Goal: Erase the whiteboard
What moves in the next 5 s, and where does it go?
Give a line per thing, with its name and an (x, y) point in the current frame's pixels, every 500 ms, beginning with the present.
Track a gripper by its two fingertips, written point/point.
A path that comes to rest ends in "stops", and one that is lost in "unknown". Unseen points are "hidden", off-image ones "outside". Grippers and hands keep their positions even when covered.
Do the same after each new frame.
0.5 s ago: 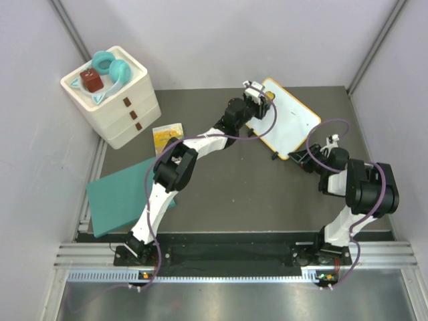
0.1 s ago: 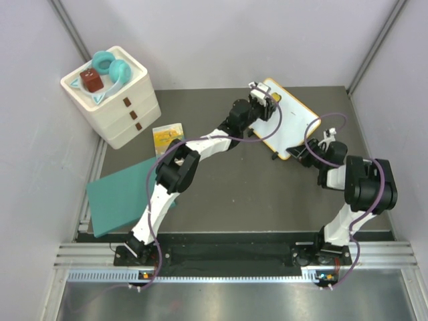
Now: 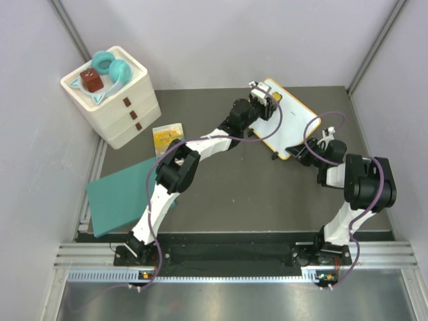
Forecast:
yellow eraser: (276, 97) (282, 100) (287, 103) (294, 105) (290, 101) (293, 103) (291, 103) (289, 101) (301, 108) (303, 111) (309, 116)
robot's left gripper: (272, 99)/(277, 102) (276, 99)/(281, 102) (284, 104)/(289, 108) (294, 106)/(298, 110) (286, 101)/(291, 104) (297, 107)/(301, 110) (280, 99)/(286, 102) (296, 105)/(301, 108) (292, 105)/(297, 108) (307, 118)/(311, 122) (309, 113)/(314, 117)

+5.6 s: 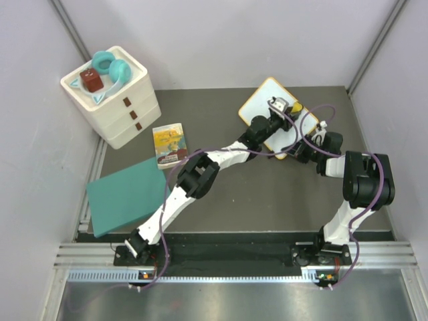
yellow eraser: (296, 107) (307, 114) (284, 105) (267, 95) (277, 97) (272, 94) (267, 95) (248, 100) (207, 107) (212, 154) (215, 167)
robot's left gripper: (295, 109)/(300, 112) (308, 119)/(313, 123) (283, 103)/(288, 106) (259, 98)/(264, 99) (280, 101)/(285, 103) (266, 94)/(272, 95) (267, 95)/(272, 97) (250, 113)/(255, 115) (202, 105)/(209, 106) (208, 153)/(214, 154) (204, 170)/(223, 173)
robot's right gripper: (283, 150)/(283, 151) (283, 150)/(283, 151) (283, 150)/(283, 150) (283, 150)/(283, 150) (283, 150)/(283, 150) (283, 150)/(283, 150) (283, 150)/(283, 150) (283, 150)/(283, 150) (281, 152)/(284, 154) (281, 157)/(288, 161) (283, 163)/(297, 170)

